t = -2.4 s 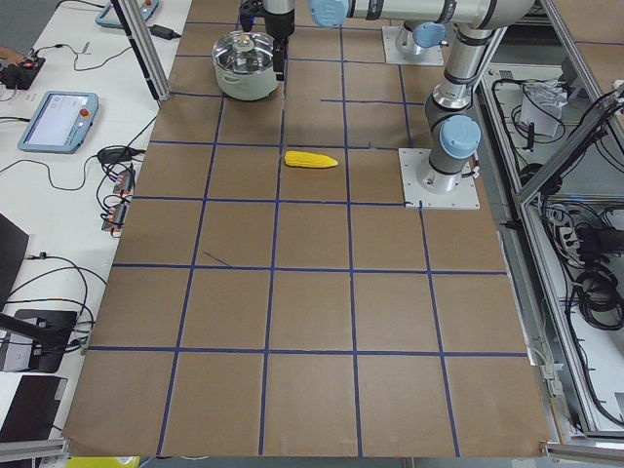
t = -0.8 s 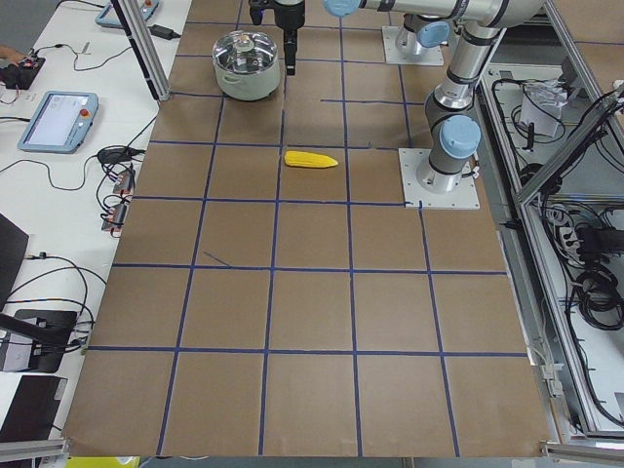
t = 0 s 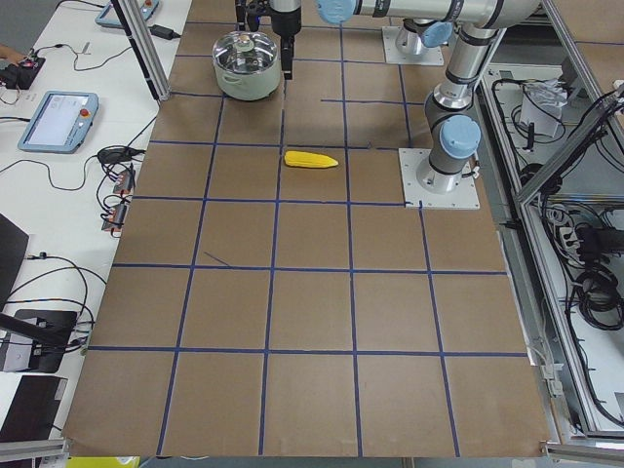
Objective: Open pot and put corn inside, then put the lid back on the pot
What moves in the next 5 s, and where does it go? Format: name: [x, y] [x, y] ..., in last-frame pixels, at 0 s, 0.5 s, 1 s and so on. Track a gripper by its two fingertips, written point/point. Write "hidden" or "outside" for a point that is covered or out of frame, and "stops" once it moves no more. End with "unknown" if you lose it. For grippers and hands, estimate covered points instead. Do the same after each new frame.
glass pot lid: [245, 52] [245, 52] [244, 52] [244, 52] [244, 51] [241, 39] [239, 27] [236, 15] hidden hidden hidden
yellow corn cob: [310, 160] [310, 160] [310, 160] [310, 160] [310, 160] [310, 160] [310, 160] [310, 160] [302, 145] [294, 128] [282, 106]
robot's left gripper: [289, 80]/[290, 60] [286, 81]/[287, 61] [285, 83]/[286, 64] [288, 98]/[288, 78] [295, 135]/[294, 115] [300, 158]/[299, 139] [300, 165]/[300, 146] [299, 167]/[300, 150] [298, 164]/[299, 154] [290, 149]/[290, 143] [268, 105]/[268, 99]
robot's right gripper: [243, 31]/[244, 19] [245, 43]/[245, 31] [246, 44]/[246, 33] [248, 47]/[247, 35] [247, 48]/[247, 38] [246, 46]/[246, 38] [243, 40]/[244, 33] [238, 10]/[239, 2] outside outside outside

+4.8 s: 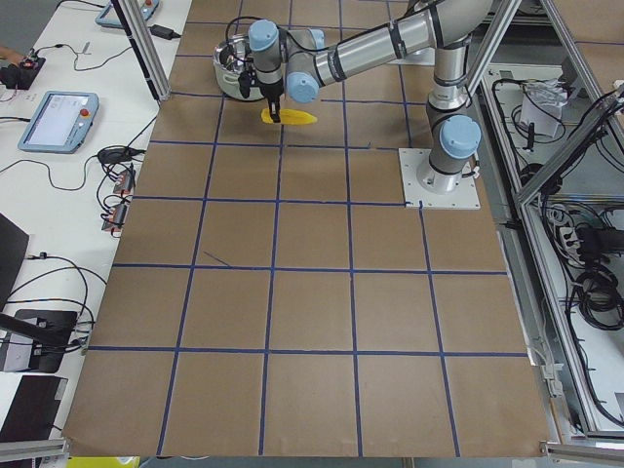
glass pot lid: hidden hidden hidden hidden hidden hidden hidden hidden hidden [256, 24] [249, 36]
yellow corn cob: [289, 117] [270, 87] [251, 58] [244, 47] [243, 57] [244, 65] stops
robot's left gripper: [277, 123]/[277, 117] [252, 78]/[252, 72] [238, 58]/[239, 52] [233, 49]/[233, 44] [234, 53]/[235, 46] [235, 56]/[237, 39] [245, 64]/[246, 46] [272, 86]/[273, 68] [293, 82]/[291, 62] [298, 79]/[296, 59] [291, 83]/[290, 63]
robot's right gripper: outside outside outside outside outside outside outside outside outside [255, 21]/[255, 14] [248, 35]/[248, 27]

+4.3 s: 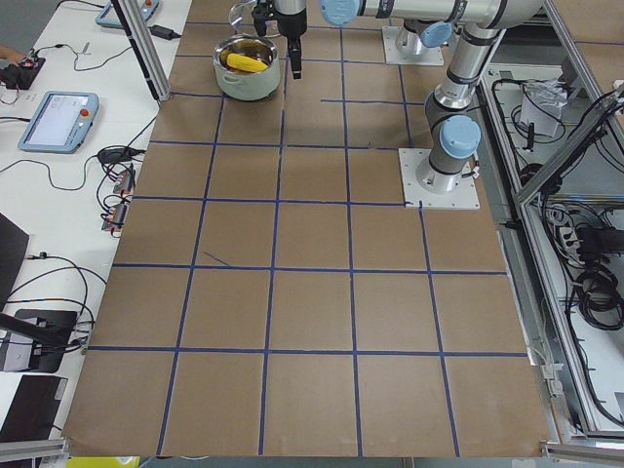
glass pot lid: [260, 18] [253, 30] [245, 42] [243, 48] [243, 49] stops
robot's right gripper: [264, 10]/[264, 3] [251, 30]/[251, 22] [245, 38]/[245, 31] [244, 42]/[244, 34] [245, 44]/[245, 36] [246, 44]/[245, 37] [247, 44]/[246, 37] [247, 45]/[246, 37] [247, 45]/[247, 37] [247, 45]/[246, 36] [243, 40]/[243, 29]

